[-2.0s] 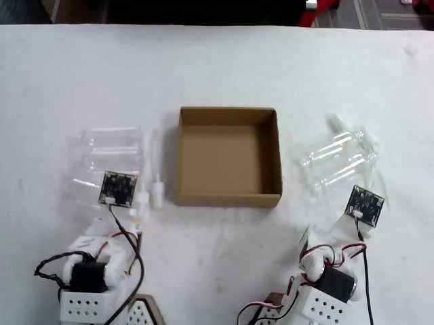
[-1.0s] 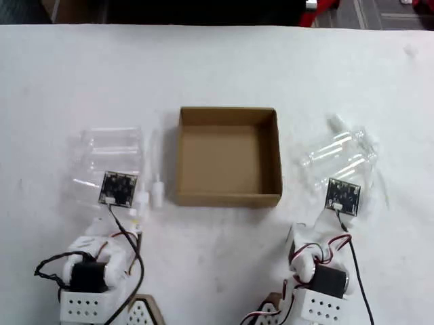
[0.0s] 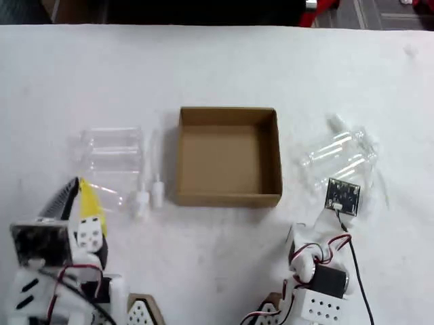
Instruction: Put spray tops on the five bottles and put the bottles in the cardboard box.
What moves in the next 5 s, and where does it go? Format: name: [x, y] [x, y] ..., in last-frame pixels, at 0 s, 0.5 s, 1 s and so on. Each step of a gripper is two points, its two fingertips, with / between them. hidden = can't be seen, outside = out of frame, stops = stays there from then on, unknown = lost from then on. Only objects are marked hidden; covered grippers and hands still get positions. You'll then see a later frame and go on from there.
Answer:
left gripper: [77, 177]/[81, 178] [104, 165]/[108, 166] [130, 153]/[134, 155] [154, 145]/[158, 146] [164, 149]/[168, 151] [170, 152]/[174, 154] [174, 154]/[178, 156] stops
right gripper: [325, 211]/[332, 213] [325, 211]/[332, 213] [325, 211]/[332, 213] [325, 211]/[332, 213] [325, 211]/[332, 213] [325, 211]/[332, 213] [325, 211]/[332, 213] [325, 211]/[332, 213] [325, 210]/[332, 212] [339, 183]/[348, 186] [363, 179]/[375, 183]

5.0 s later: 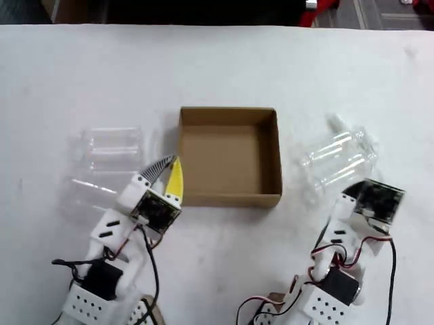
left gripper: [174, 155]/[178, 157] [166, 156]/[170, 158] [157, 155]/[161, 157] [153, 152]/[157, 153] [159, 152]/[163, 154] [169, 158]/[174, 160] [156, 147]/[161, 148] [160, 141]/[165, 143] [163, 146]/[168, 148] [164, 149]/[169, 151] [167, 151]/[171, 152]
right gripper: [365, 181]/[376, 186] [337, 151]/[350, 152] [291, 125]/[312, 121] [292, 130]/[311, 127] [292, 130]/[298, 129] [292, 130]/[298, 129] [292, 132]/[297, 131] [279, 143]/[285, 142] [298, 124]/[307, 123] [337, 109]/[349, 111] [369, 110]/[383, 116]

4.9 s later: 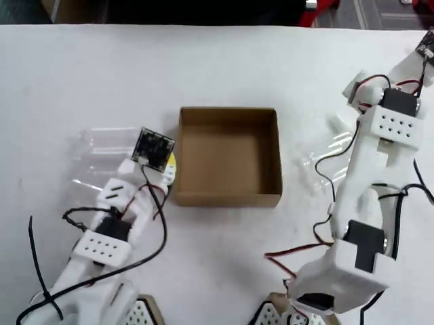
clear plastic bottle: [331, 150] [331, 150] [331, 150] [331, 150] [331, 150] [334, 144] [337, 116] [307, 83] [297, 103] [289, 120] [283, 121]
right gripper: [370, 108]/[384, 114] [365, 119]/[379, 129] [360, 126]/[373, 138] [358, 129]/[369, 141] [357, 130]/[365, 140] [360, 122]/[367, 131] [362, 87]/[371, 94] [325, 41]/[339, 43] [315, 48]/[333, 49] [306, 55]/[327, 56] [300, 61]/[320, 61]

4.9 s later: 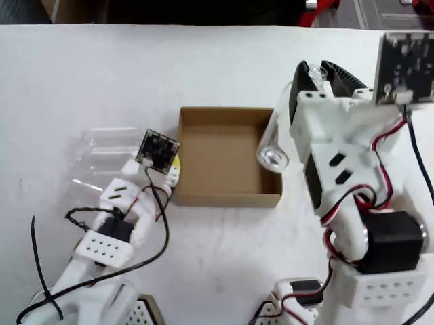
clear plastic bottle: [285, 122] [274, 117] [264, 116] [260, 127] [257, 124] [257, 125] [257, 126] [256, 125] [257, 124] stops
right gripper: [303, 61]/[323, 61] [289, 64]/[307, 63] [274, 69]/[290, 68] [255, 88]/[270, 84] [249, 91]/[264, 87] [251, 95]/[265, 92] [252, 97]/[266, 94] [253, 96]/[267, 92] [255, 95]/[268, 91] [257, 96]/[273, 92] [257, 94]/[282, 88]

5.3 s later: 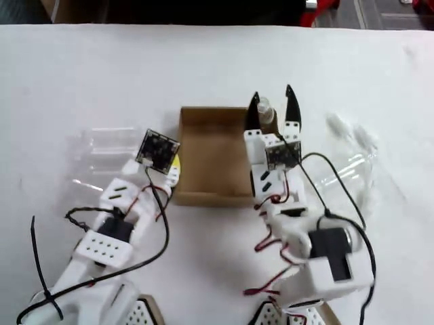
right gripper: [257, 92]/[288, 85] [270, 110]/[307, 102] [317, 123]/[343, 125] [313, 134]/[338, 137] [309, 142]/[334, 147] [311, 142]/[335, 147] [310, 143]/[335, 146] [309, 144]/[334, 148] [309, 144]/[330, 147] [307, 144]/[314, 145] [306, 143]/[312, 144]

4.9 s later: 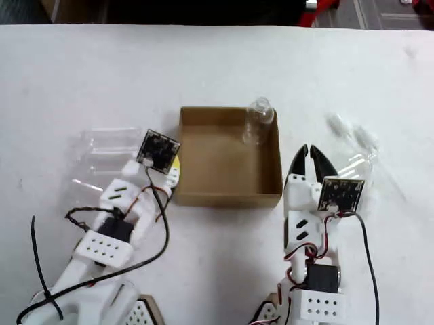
left gripper: [172, 153]/[176, 154] [175, 155]/[180, 157] [167, 150]/[182, 155] [108, 146]/[134, 138] [73, 145]/[98, 129] [53, 145]/[69, 126] [60, 149]/[73, 130] [71, 153]/[82, 136] [73, 152]/[83, 138] [71, 148]/[84, 130] [81, 144]/[98, 123]
right gripper: [306, 144]/[312, 145] [307, 142]/[313, 143] [315, 141]/[321, 142] [320, 141]/[326, 142] [318, 142]/[325, 142] [314, 142]/[320, 142] [309, 142]/[315, 143] stops

